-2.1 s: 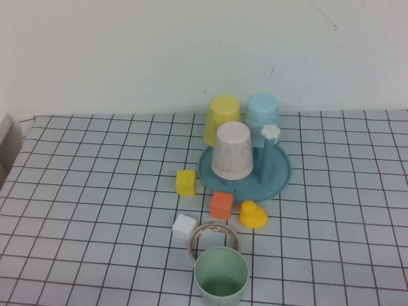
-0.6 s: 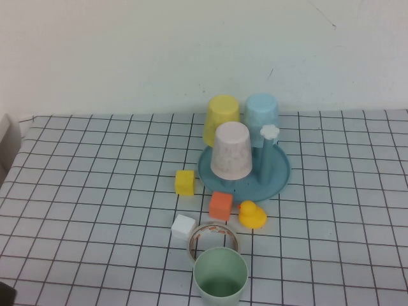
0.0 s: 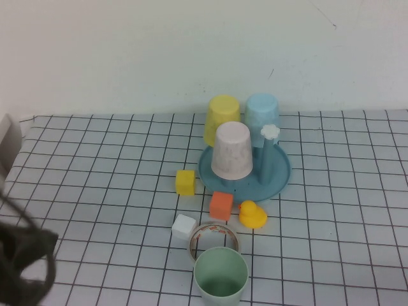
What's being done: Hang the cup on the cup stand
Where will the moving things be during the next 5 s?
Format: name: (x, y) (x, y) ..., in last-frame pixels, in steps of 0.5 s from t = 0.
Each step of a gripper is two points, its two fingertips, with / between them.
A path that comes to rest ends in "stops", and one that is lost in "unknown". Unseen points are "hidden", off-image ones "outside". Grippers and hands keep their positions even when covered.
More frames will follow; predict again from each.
green cup: (221, 279) (221, 279) (221, 279) (221, 279) (224, 279) (228, 252) (245, 202) (266, 173) (255, 133) (249, 108) (250, 108)
robot's left gripper: (49, 239)/(49, 239) (115, 218)/(115, 218) (191, 239)/(192, 241) (207, 241)/(234, 266) (203, 256)/(224, 274) (219, 251)/(219, 252) (222, 169)/(222, 169) (238, 89)/(239, 90) (218, 68)/(219, 69) (222, 78)/(223, 79) (222, 78)/(223, 79)
robot's right gripper: outside outside outside outside outside outside outside (398, 243)/(398, 243) (355, 116)/(351, 157) (324, 73)/(326, 117) (312, 67)/(315, 111)

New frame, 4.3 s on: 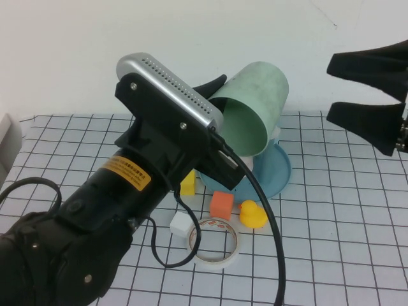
green cup: (249, 108) (249, 108) (250, 108) (251, 109) (254, 113) (259, 110) (273, 99) (288, 88) (293, 88) (285, 102) (276, 126)
robot's left gripper: (222, 77)/(223, 78) (222, 78)/(223, 79) (222, 78)/(223, 79) (225, 75)/(226, 75) (231, 81)/(232, 82) (232, 76)/(233, 77) (210, 77)/(239, 98) (207, 142)/(216, 149) (205, 199)/(206, 199) (204, 201)/(204, 201) (203, 207)/(204, 207)
robot's right gripper: (330, 65)/(330, 110) (321, 77)/(323, 120) (282, 60)/(290, 104) (254, 65)/(262, 114) (253, 67)/(259, 116) (254, 71)/(260, 113) (262, 69)/(275, 100) (287, 77)/(316, 78) (275, 85)/(304, 72) (264, 100)/(290, 87) (259, 109)/(287, 95)

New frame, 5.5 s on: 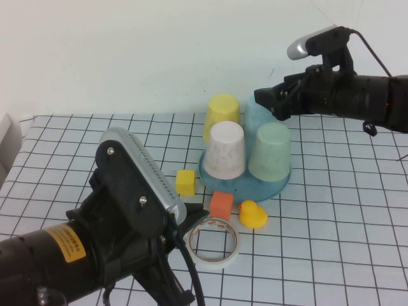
robot's left gripper: (204, 210)/(204, 210) (117, 224)/(117, 224) (69, 265)/(69, 265) (80, 305)/(80, 305) outside outside outside outside outside outside outside
robot's right gripper: (259, 95)/(284, 84) (297, 61)/(297, 61) (393, 112)/(394, 111) outside outside outside outside outside stops

